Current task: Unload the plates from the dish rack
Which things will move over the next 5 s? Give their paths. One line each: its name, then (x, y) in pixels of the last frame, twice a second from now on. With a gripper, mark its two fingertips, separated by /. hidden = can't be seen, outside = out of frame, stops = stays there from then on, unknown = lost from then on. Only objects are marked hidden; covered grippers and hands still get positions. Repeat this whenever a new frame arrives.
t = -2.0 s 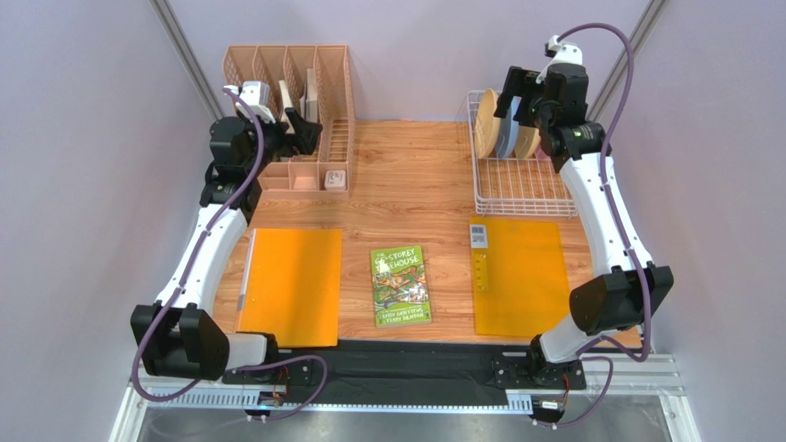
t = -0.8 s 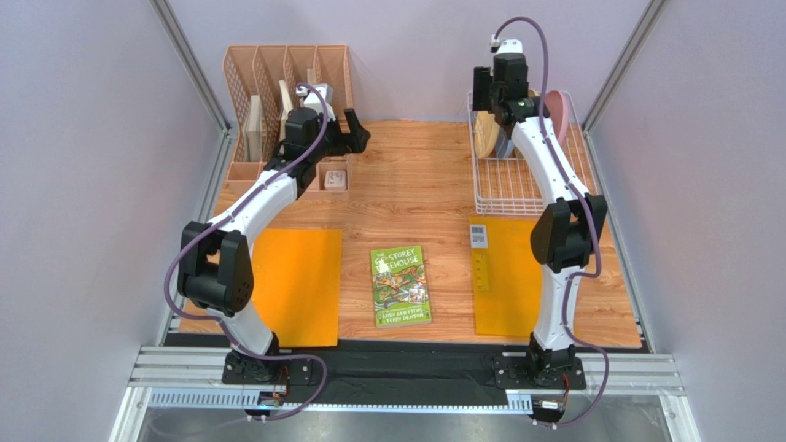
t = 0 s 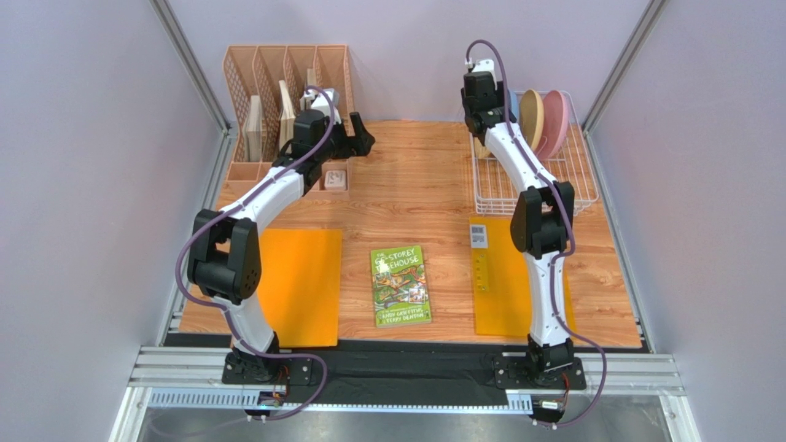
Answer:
yellow plate: (486, 124) (486, 124) (484, 120) (473, 99) (443, 127) (426, 142) (419, 149) (414, 148) (406, 171) (408, 179) (409, 180)
robot's left gripper: (345, 141)/(373, 139) (345, 142)/(373, 140) (346, 145)/(374, 143) (353, 147)/(379, 146) (368, 137)/(390, 136) (374, 141)/(393, 137) (391, 140)/(391, 140) (387, 136)/(387, 136) (377, 165)/(377, 165) (374, 171)/(380, 169) (373, 175)/(385, 172)
robot's right gripper: (482, 116)/(502, 113) (494, 117)/(497, 117) (490, 107)/(492, 107) (505, 92)/(508, 92) (468, 144)/(470, 145) (452, 148)/(454, 149) (448, 145)/(451, 146) (480, 122)/(508, 133) (500, 109)/(532, 118) (505, 114)/(537, 121) (506, 112)/(529, 114)

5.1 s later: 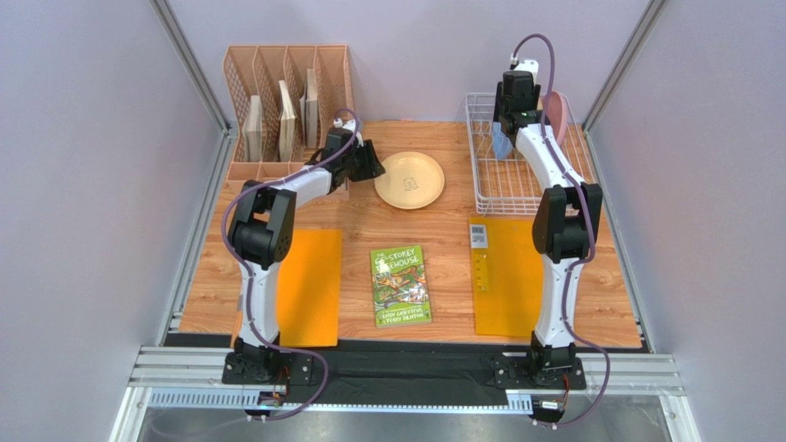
blue plate: (506, 124) (507, 124) (513, 119) (501, 121) (462, 142) (443, 149) (430, 165) (415, 172) (408, 175) stops
robot's left gripper: (373, 173)/(385, 170) (374, 153)/(387, 151) (375, 157)/(395, 155) (389, 145)/(405, 143) (404, 138)/(416, 135) (414, 139)/(419, 137) (406, 154)/(406, 154) (390, 163)/(390, 163) (379, 168)/(385, 166) (368, 171)/(386, 168) (369, 158)/(389, 155)
robot's right gripper: (508, 113)/(525, 115) (518, 117)/(519, 117) (519, 121)/(520, 121) (524, 110)/(524, 110) (496, 143)/(497, 143) (476, 152)/(477, 152) (468, 144)/(494, 154) (500, 129)/(528, 139) (506, 121)/(536, 131) (523, 117)/(554, 122) (526, 116)/(546, 117)

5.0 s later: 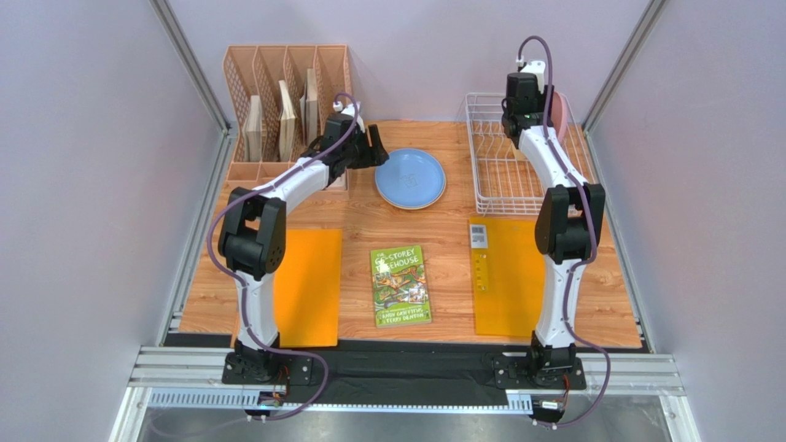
yellow plate: (528, 124) (528, 124) (528, 124) (541, 111) (484, 131) (446, 157) (434, 161) (427, 171) (414, 176) stops
robot's left gripper: (368, 159)/(388, 156) (373, 157)/(392, 155) (374, 155)/(393, 154) (375, 155)/(394, 154) (395, 144)/(411, 143) (402, 147)/(416, 145) (407, 149)/(407, 149) (399, 160)/(399, 160) (385, 163)/(385, 163) (378, 167)/(384, 166) (373, 168)/(389, 166)
robot's right gripper: (526, 115)/(547, 116) (535, 123)/(539, 123) (539, 126)/(541, 126) (559, 107)/(562, 108) (519, 127)/(522, 128) (480, 153)/(483, 154) (468, 155)/(470, 156) (471, 143)/(494, 152) (496, 136)/(521, 145) (510, 127)/(535, 137) (532, 116)/(558, 125)

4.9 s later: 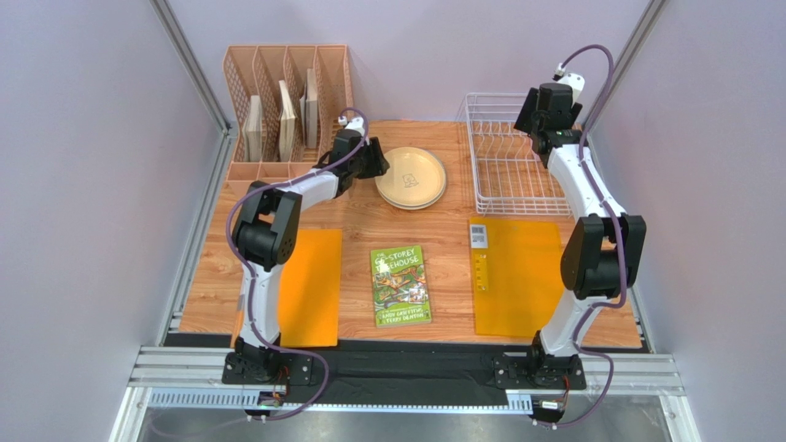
pink plate: hidden (549, 125) (549, 125) (549, 125) (554, 122) (508, 131) (465, 142) (443, 148) (431, 158) (411, 160) (410, 168)
robot's left gripper: (374, 167)/(388, 165) (378, 152)/(396, 151) (399, 146)/(414, 147) (401, 151)/(416, 151) (400, 154)/(414, 154) (401, 152)/(415, 152) (402, 149)/(417, 149) (411, 151)/(412, 151) (404, 159)/(404, 159) (383, 163)/(383, 163) (381, 171)/(384, 170)
robot's right gripper: (526, 120)/(552, 129) (558, 112)/(585, 119) (555, 119)/(576, 123) (565, 126)/(566, 126) (572, 127)/(572, 127) (563, 109)/(564, 109) (493, 155)/(494, 155) (468, 158)/(469, 158) (464, 158)/(480, 164) (470, 157)/(487, 164) (470, 157)/(487, 164)

